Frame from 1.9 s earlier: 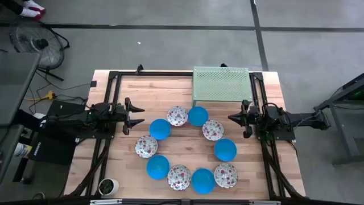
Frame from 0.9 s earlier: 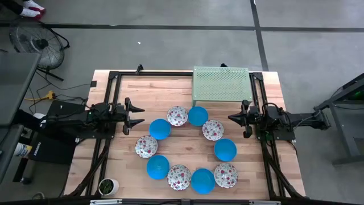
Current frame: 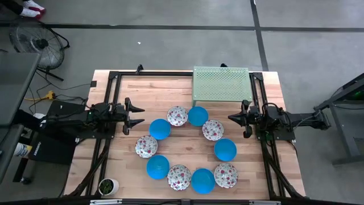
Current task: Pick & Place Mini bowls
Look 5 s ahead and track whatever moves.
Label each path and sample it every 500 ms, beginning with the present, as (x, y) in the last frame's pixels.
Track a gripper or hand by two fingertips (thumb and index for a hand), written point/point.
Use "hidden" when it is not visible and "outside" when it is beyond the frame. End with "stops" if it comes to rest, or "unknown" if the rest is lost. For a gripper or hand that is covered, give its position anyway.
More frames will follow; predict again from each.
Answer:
robot's right gripper: (228, 117)/(228, 117) (228, 117)/(228, 117) (228, 117)/(228, 117) (228, 117)/(228, 117) (228, 117)/(228, 116) (228, 116)/(228, 116) (228, 113)/(228, 113) (232, 114)/(232, 114) (226, 116)/(226, 116) (232, 128)/(232, 128) (225, 131)/(228, 129)

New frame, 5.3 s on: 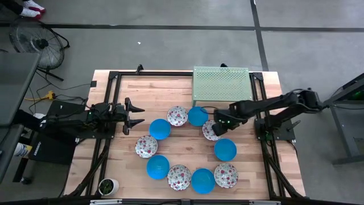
white floral bowl: (213, 130) (213, 130) (213, 130) (214, 131) (216, 130) (220, 121) (231, 103) (236, 87) (234, 80) stops
human hand: outside outside outside outside outside outside outside outside (275, 204)/(294, 199) (278, 201)/(291, 192) (279, 200)/(292, 192)
robot's right gripper: (221, 131)/(226, 128) (220, 129)/(226, 127) (219, 129)/(223, 128) (220, 129)/(220, 129) (222, 129)/(222, 129) (226, 122)/(226, 122) (240, 100)/(240, 100) (245, 87)/(245, 87) (242, 83)/(242, 83) stops

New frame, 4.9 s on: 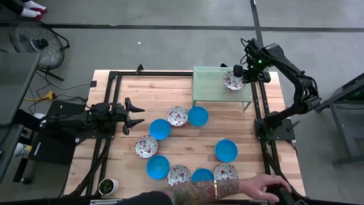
blue bowl: (226, 150) (226, 150) (226, 150) (226, 150) (226, 150) (226, 150) (226, 150) (226, 150) (226, 150) (225, 147) (220, 139)
human hand: (278, 200)/(291, 191) (281, 202)/(295, 197) (285, 204)/(300, 202) outside outside outside outside outside outside outside outside
robot's right gripper: (243, 83)/(243, 83) (243, 82)/(246, 83) (245, 81)/(251, 82) (248, 90)/(253, 90) (247, 101)/(251, 98) (248, 125)/(251, 122) (241, 139)/(245, 137) (232, 147)/(237, 145) (232, 146)/(236, 144) (232, 145)/(232, 144) (228, 134)/(228, 134)

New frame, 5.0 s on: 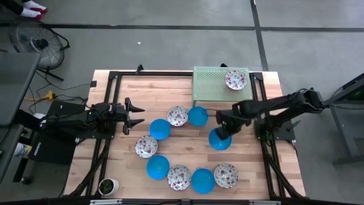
blue bowl: (220, 139) (217, 117) (213, 98) (204, 78) stops
human hand: outside outside outside (220, 201)/(232, 186) (221, 190)/(233, 178) (222, 187)/(234, 175) (225, 188)/(237, 176) (226, 201)/(240, 197) outside outside outside
robot's right gripper: (228, 134)/(228, 134) (222, 111)/(222, 111) (220, 93)/(220, 93) (210, 73)/(210, 73) (213, 75)/(213, 75) (215, 76)/(215, 76) (215, 75)/(218, 74) (215, 76)/(218, 73) (209, 90)/(209, 86) (210, 118)/(208, 114) (210, 123)/(208, 119)

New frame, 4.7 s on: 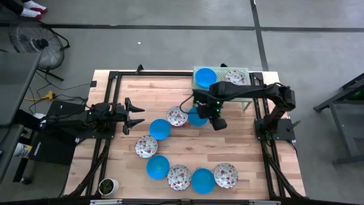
blue bowl: (198, 116) (198, 116) (198, 116) (198, 116) (203, 119) (209, 119) (211, 100) (210, 82) (208, 74) (206, 74) (205, 76)
robot's right gripper: (210, 122)/(208, 118) (208, 123)/(206, 118) (202, 127)/(200, 123) (202, 126)/(200, 123) (203, 126)/(203, 126) (213, 130)/(213, 130) (212, 111)/(212, 111) (210, 92)/(210, 92) (206, 84)/(206, 84) stops

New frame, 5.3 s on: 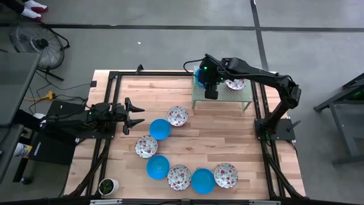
white floral bowl: (226, 175) (226, 175) (226, 175) (226, 175) (226, 175) (226, 175) (226, 175) (225, 174) (223, 170) (225, 158) (230, 138)
robot's right gripper: (205, 86)/(205, 81) (210, 95)/(210, 89) (220, 115)/(219, 109) (229, 134)/(230, 128) (230, 161)/(233, 157) (228, 167)/(231, 163) (227, 167)/(229, 162) (227, 165)/(228, 164) (227, 164)/(227, 164) (230, 151)/(230, 151) (235, 131)/(235, 131)

